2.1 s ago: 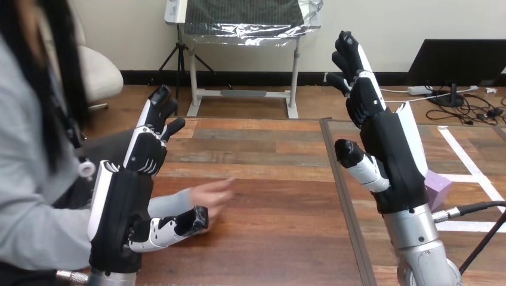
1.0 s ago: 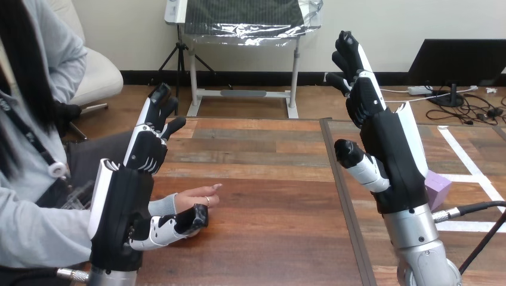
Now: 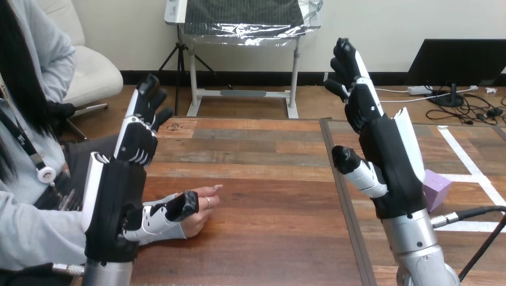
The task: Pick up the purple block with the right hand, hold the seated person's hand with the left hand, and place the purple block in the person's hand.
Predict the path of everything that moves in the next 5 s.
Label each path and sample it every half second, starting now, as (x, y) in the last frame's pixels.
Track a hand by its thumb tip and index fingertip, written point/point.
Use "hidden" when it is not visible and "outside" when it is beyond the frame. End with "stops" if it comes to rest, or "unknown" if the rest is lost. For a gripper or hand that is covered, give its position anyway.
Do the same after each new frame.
left robot hand: (192, 201)/(151, 78) (189, 198)/(148, 71) (189, 198)/(148, 71) (190, 199)/(150, 71) (191, 199)/(151, 72) (191, 199)/(151, 73) (191, 200)/(152, 74) (191, 202)/(151, 77) (191, 203)/(151, 77) (191, 205)/(150, 77) (189, 211)/(148, 77)
right robot hand: (338, 152)/(343, 42) (341, 154)/(348, 51) (353, 145)/(370, 51) (368, 130)/(397, 43) (379, 115)/(415, 36) (380, 108)/(420, 39) (379, 110)/(420, 51) (383, 116)/(425, 67) (385, 128)/(428, 85) (386, 140)/(429, 101) (387, 150)/(430, 114)

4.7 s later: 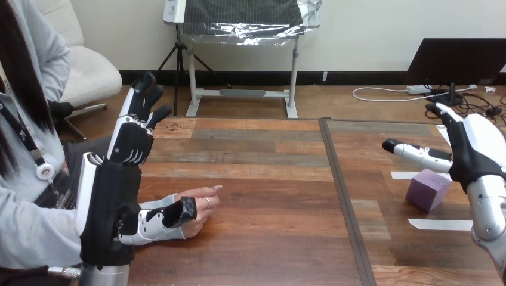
purple block: (428, 190) (428, 190) (428, 190) (428, 190) (428, 190) (429, 190) (433, 197) (434, 207) (431, 213) (428, 212) (418, 209)
left robot hand: (191, 207)/(149, 77) (188, 214)/(147, 78) (185, 220)/(145, 79) (182, 227)/(143, 80) (179, 232)/(140, 84) (175, 238)/(137, 88) (170, 246)/(135, 95) (166, 255)/(132, 100) (167, 258)/(128, 102) stops
right robot hand: (387, 145)/(429, 107) (388, 154)/(430, 118) (389, 164)/(431, 130) (391, 173)/(432, 141) (386, 183)/(428, 152) (382, 192)/(424, 162) (389, 204)/(421, 177) (395, 212)/(418, 192) (395, 211)/(415, 198) (391, 206)/(412, 196) (383, 199)/(404, 192)

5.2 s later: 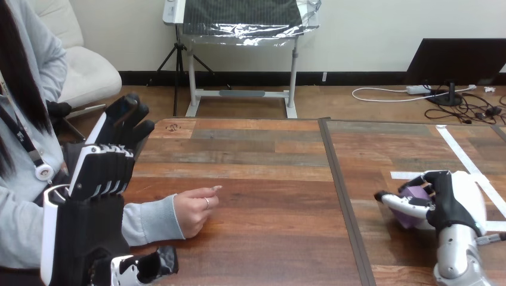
purple block: (412, 207) (401, 196) (400, 177) (395, 168) (390, 161) (382, 154) (375, 144) (368, 135) (368, 140) (367, 145) (367, 147)
left robot hand: (170, 258)/(131, 99) (172, 252)/(138, 96) (175, 245)/(133, 95) (207, 243)/(147, 96) (223, 242)/(170, 115) (220, 241)/(175, 127) (209, 237)/(171, 130) (198, 234)/(168, 133) (192, 238)/(169, 144) (185, 242)/(171, 155) (179, 246)/(171, 167)
right robot hand: (379, 196)/(400, 190) (372, 179)/(391, 179) (376, 152)/(392, 160) (371, 141)/(387, 149) (368, 134)/(383, 141) (365, 124)/(377, 132) (362, 111)/(372, 121) (360, 99)/(367, 110) (360, 103)/(363, 115) (360, 108)/(360, 121) (362, 110)/(358, 124)
human hand: (221, 187)/(215, 198) (221, 186)/(216, 198) (221, 185)/(216, 198) (223, 188)/(217, 199) (223, 189)/(217, 200) (225, 192)/(217, 202) (229, 195)/(219, 204) (232, 198)/(221, 206) stops

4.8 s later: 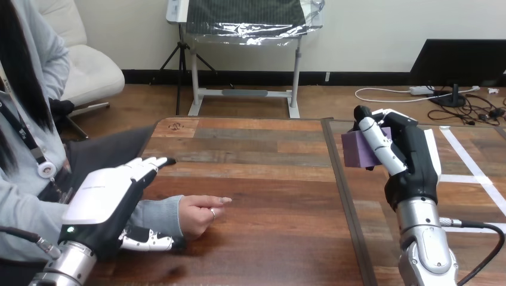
purple block: (366, 148) (369, 147) (372, 146) (373, 146) (374, 146) (376, 146) (374, 148) (368, 150) (359, 152) (350, 156) (336, 169)
left robot hand: (181, 244)/(172, 161) (177, 249)/(170, 175) (172, 254)/(168, 190) (172, 250)/(164, 194) (172, 246)/(161, 198) (172, 242)/(157, 201) (173, 240)/(158, 200) (174, 239)/(161, 202) (176, 241)/(167, 208) (181, 246)/(173, 212) (189, 250)/(183, 214)
right robot hand: (360, 111)/(357, 124) (364, 109)/(359, 124) (369, 107)/(360, 125) (371, 107)/(360, 125) (373, 106)/(361, 125) (376, 105)/(361, 126) (374, 107)/(360, 127) (368, 108)/(354, 129) (357, 111)/(344, 131) (345, 117)/(334, 136) (327, 132)/(319, 152)
human hand: (231, 200)/(220, 208) (232, 201)/(220, 209) (233, 202)/(221, 209) (233, 204)/(220, 210) (234, 206)/(220, 210) (234, 208)/(219, 210) (236, 204)/(224, 210) (238, 210)/(232, 222) (242, 220)/(244, 239) (246, 215)/(264, 249) (254, 213)/(279, 265)

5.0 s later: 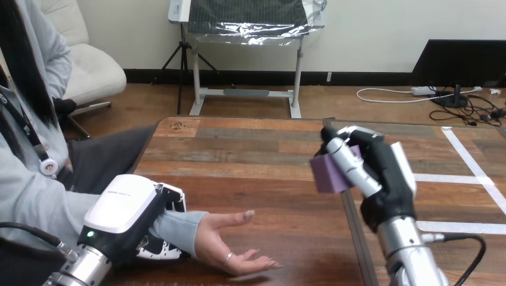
purple block: (336, 169) (319, 186) (298, 198) (289, 202) (281, 205) (276, 207) (271, 209) (270, 206) (269, 203) (271, 198) (275, 190)
left robot hand: (189, 250)/(183, 214) (195, 248)/(189, 208) (205, 238)/(197, 195) (211, 233)/(204, 190) (215, 231)/(209, 187) (216, 231)/(211, 187) (217, 231)/(212, 187) (219, 227)/(213, 184) (222, 224)/(213, 181) (225, 220)/(215, 175) (227, 218)/(219, 167)
right robot hand: (327, 132)/(319, 152) (307, 149)/(301, 168) (283, 164)/(281, 182) (272, 167)/(274, 182) (262, 171)/(268, 182) (255, 174)/(263, 182) (247, 178)/(258, 182) (246, 175)/(257, 179) (245, 171)/(255, 175) (246, 166)/(254, 168) (253, 160)/(253, 157)
human hand: (254, 213)/(279, 265) (260, 201)/(290, 257) (266, 182)/(302, 242) (269, 182)/(302, 232) (269, 183)/(300, 227) (265, 185)/(294, 228) (261, 187)/(288, 230) (260, 184)/(287, 226) (258, 181)/(286, 223) (260, 176)/(285, 219) (268, 167)/(288, 213)

